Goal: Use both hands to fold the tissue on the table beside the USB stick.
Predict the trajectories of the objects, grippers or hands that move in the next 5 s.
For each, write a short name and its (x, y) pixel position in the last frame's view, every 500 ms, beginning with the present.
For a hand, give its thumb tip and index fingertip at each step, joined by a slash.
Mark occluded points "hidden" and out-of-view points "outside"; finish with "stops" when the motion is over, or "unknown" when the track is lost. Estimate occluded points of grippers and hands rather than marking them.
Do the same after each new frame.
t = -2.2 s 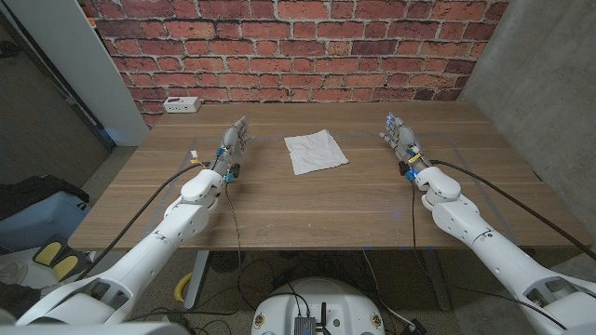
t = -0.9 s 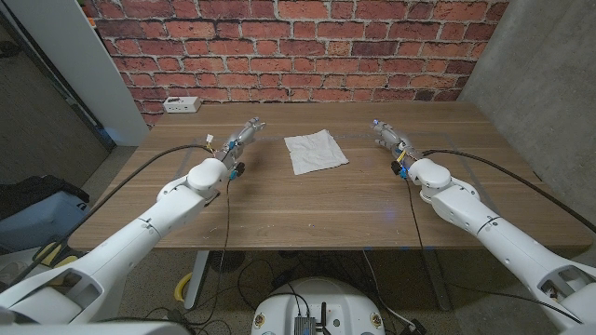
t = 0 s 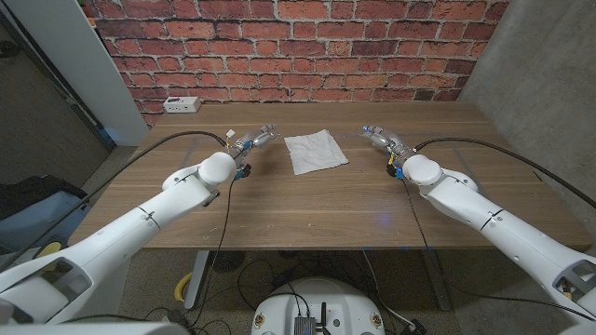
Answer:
left robot hand: (276, 137)/(275, 128) (281, 141)/(282, 134) (285, 145)/(287, 139) (288, 149)/(290, 142) (291, 153)/(293, 145) (296, 156)/(295, 149) (300, 158)/(298, 152) stops
right robot hand: (361, 135)/(365, 128) (354, 141)/(357, 134) (350, 147)/(351, 139) (348, 153)/(347, 143) (345, 159)/(343, 147) (343, 162)/(340, 149) stops

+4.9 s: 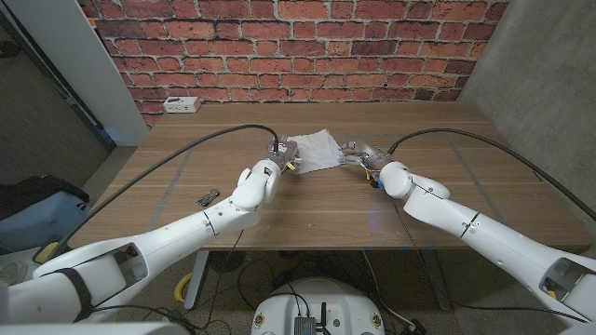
robot's right hand: (337, 153) (337, 152) (334, 150) (332, 149) (333, 148) (334, 148) (334, 148) (335, 152) (334, 158) (334, 160) (334, 165)

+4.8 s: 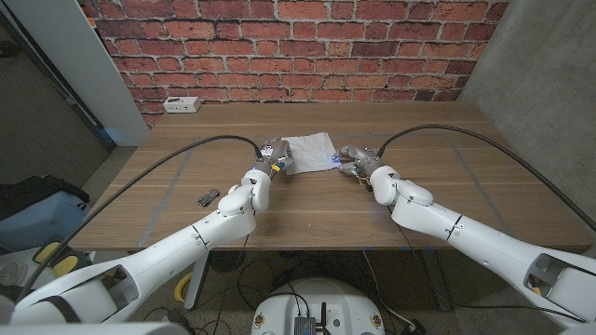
left robot hand: (292, 163)/(290, 154) (295, 168)/(290, 156) (298, 173)/(291, 158) (300, 175)/(295, 158) (298, 175)/(296, 154) (294, 170)/(295, 156) (292, 166)/(292, 156) (293, 160)/(292, 152) (295, 156)/(294, 149) (293, 156)/(291, 147) (289, 155)/(287, 146)
right robot hand: (338, 168)/(334, 157) (338, 167)/(335, 159) (338, 165)/(335, 161) (338, 159)/(335, 156) (336, 152)/(333, 148) (335, 146)/(333, 143) (337, 143)/(334, 139) (341, 141)/(339, 137) (342, 138)/(340, 135) (341, 137)/(338, 133) (338, 136)/(335, 132)

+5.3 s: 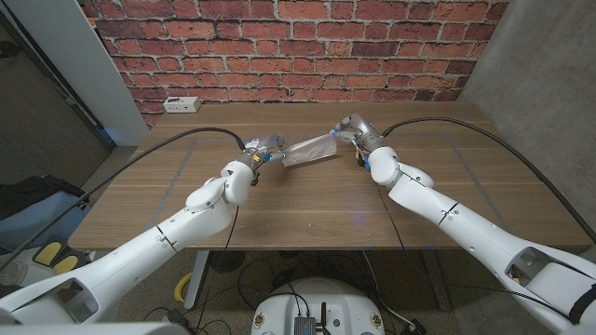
left robot hand: (284, 154)/(284, 147) (281, 154)/(281, 147) (281, 152)/(279, 145) (281, 151)/(279, 145) (280, 149)/(278, 144) (280, 148)/(277, 141) (279, 144)/(274, 133) (280, 140)/(271, 124) (284, 144)/(275, 130) (288, 151)/(281, 139) (285, 157)/(278, 146)
right robot hand: (335, 136)/(332, 132) (332, 138)/(329, 134) (329, 137)/(326, 133) (328, 136)/(325, 132) (327, 134)/(324, 130) (325, 134)/(323, 127) (323, 134)/(321, 125) (322, 133)/(319, 127) (320, 136)/(317, 131) (317, 142)/(315, 136) (313, 149)/(311, 140)

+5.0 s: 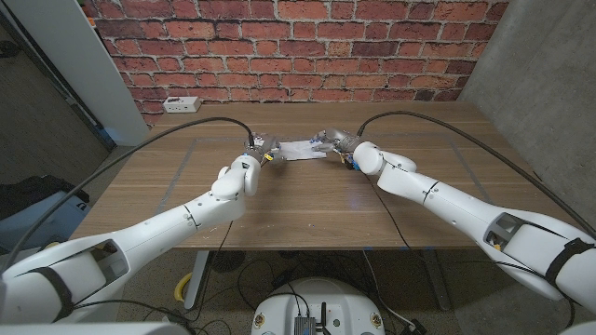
white paper tissue: (300, 150) (300, 150) (300, 150) (299, 150) (302, 149) (305, 149) (308, 149) (313, 151) (316, 152) (319, 153) (323, 153)
left robot hand: (285, 157)/(278, 146) (280, 161)/(278, 147) (280, 160)/(278, 146) (278, 155)/(279, 143) (283, 151)/(286, 137) (291, 144)/(294, 130) (301, 142)/(305, 126) (311, 142)/(315, 127) (318, 143)/(322, 131) (323, 144)/(327, 133) (327, 144)/(331, 135)
right robot hand: (313, 149)/(311, 140) (309, 153)/(308, 145) (309, 153)/(307, 146) (310, 156)/(308, 152) (312, 156)/(309, 154) (313, 158)/(310, 154) (313, 158)/(310, 155) (314, 159)/(311, 155) (314, 159)/(312, 154) (315, 158)/(314, 153) (323, 156)/(323, 150)

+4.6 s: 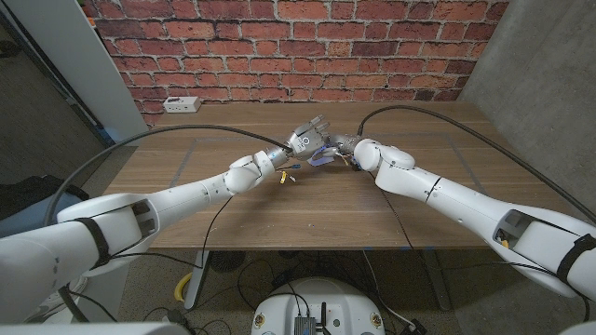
left robot hand: (324, 144)/(328, 133) (328, 144)/(332, 135) (329, 145)/(334, 135) (331, 144)/(338, 134) (334, 143)/(342, 132) (324, 141)/(332, 127) (318, 139)/(322, 125) (323, 139)/(322, 122) (330, 148)/(327, 130) (332, 163)/(332, 146) (332, 175)/(332, 158)
right robot hand: (316, 158)/(315, 153) (325, 155)/(325, 149) (342, 154)/(346, 141) (353, 150)/(359, 137) (362, 147)/(372, 132) (364, 143)/(372, 130) (364, 139)/(370, 127) stops

